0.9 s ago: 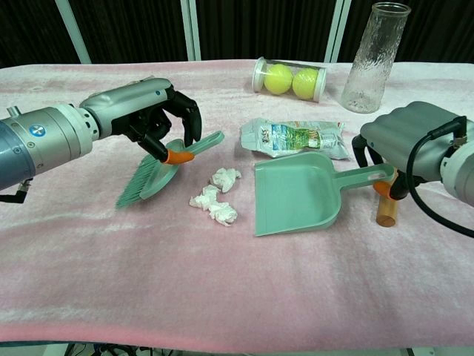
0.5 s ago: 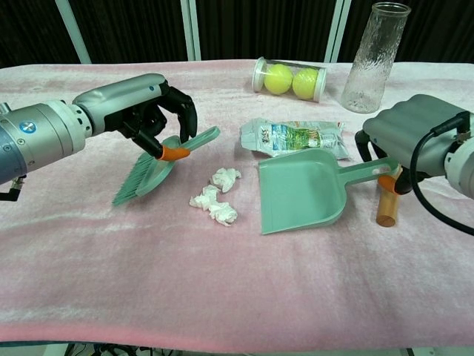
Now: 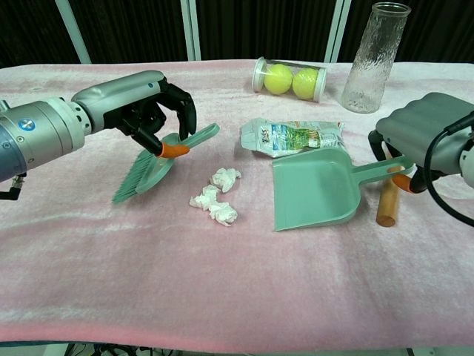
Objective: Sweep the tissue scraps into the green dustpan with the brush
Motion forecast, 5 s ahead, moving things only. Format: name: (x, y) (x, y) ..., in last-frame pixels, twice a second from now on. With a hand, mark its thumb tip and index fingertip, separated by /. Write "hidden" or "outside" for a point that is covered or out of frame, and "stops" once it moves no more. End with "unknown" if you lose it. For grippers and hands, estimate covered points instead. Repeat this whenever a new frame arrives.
green hand brush: (160, 162) (179, 169) (210, 178) (250, 178) (273, 160) (255, 127) (216, 156) (239, 173) (275, 156) (269, 139) (236, 153)
green dustpan: (324, 187) (326, 189) (324, 190) (319, 190) (311, 194) (309, 197) (306, 198) (307, 199) (304, 201) (296, 207) (290, 213)
crumpled white tissue scrap: (225, 179) (225, 179) (227, 179) hidden hidden (255, 182) (254, 182) (254, 183) hidden hidden (260, 189)
crumpled white tissue scrap: (204, 198) (204, 198) (207, 199) (220, 196) (232, 193) (216, 195) (216, 195) hidden hidden hidden (252, 208)
crumpled white tissue scrap: (223, 214) (223, 214) (223, 214) (233, 211) (247, 210) (240, 213) (238, 220) (238, 222) (258, 218) (252, 222) (237, 230)
left robot hand: (189, 149)/(183, 139) (209, 154)/(202, 144) (242, 163)/(233, 153) (284, 163)/(273, 152) (305, 142)/(292, 132) (284, 103)/(272, 95) (244, 138)/(235, 128) (268, 155)/(257, 145) (304, 134)/(291, 125) (297, 115)/(284, 106) (262, 130)/(252, 121)
right robot hand: (392, 177)/(383, 161) (394, 180)/(385, 163) (392, 181)/(382, 165) (387, 182)/(377, 165) (379, 187)/(369, 170) (377, 189)/(366, 172) (375, 187)/(365, 171) (375, 189)/(365, 173) (374, 192)/(363, 175) (366, 198)/(355, 181) (361, 206)/(350, 188)

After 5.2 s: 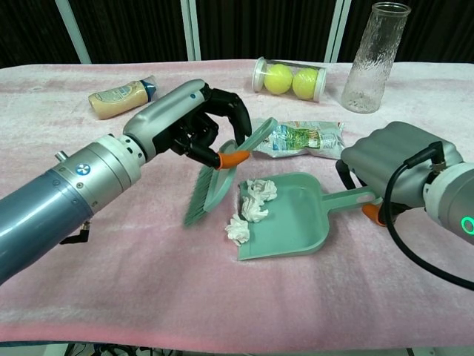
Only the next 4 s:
green hand brush: (222, 174) (258, 185) (294, 178) (290, 156) (244, 132) (160, 138) (87, 180) stops
green dustpan: (291, 214) (290, 214) (291, 214) (295, 213) (297, 210) (296, 211) (295, 212) (304, 226) (304, 226)
crumpled white tissue scrap: (261, 190) (262, 191) hidden (292, 185) (290, 182) (290, 185) (290, 185) (292, 198) (292, 198)
crumpled white tissue scrap: (253, 209) (255, 210) (290, 208) (289, 207) (290, 203) (290, 205) (288, 206) (298, 220) (297, 220)
crumpled white tissue scrap: (238, 230) (244, 232) (285, 231) (285, 230) (286, 227) (285, 228) (284, 229) (302, 247) (304, 246)
left robot hand: (250, 154)/(240, 144) (286, 162)/(274, 152) (325, 151)/(310, 142) (317, 131)/(303, 123) (272, 112)/(261, 102) (193, 138)/(188, 123) (112, 168)/(125, 136) (93, 147)/(116, 102) (92, 144)/(115, 97)
right robot hand: (362, 208)/(352, 190) (361, 207)/(350, 188) (362, 206)/(352, 188) (366, 206)/(355, 188) (367, 205)/(357, 187) (366, 209)/(356, 191) (365, 211)/(355, 193) (373, 217)/(362, 200) (376, 218)/(342, 166)

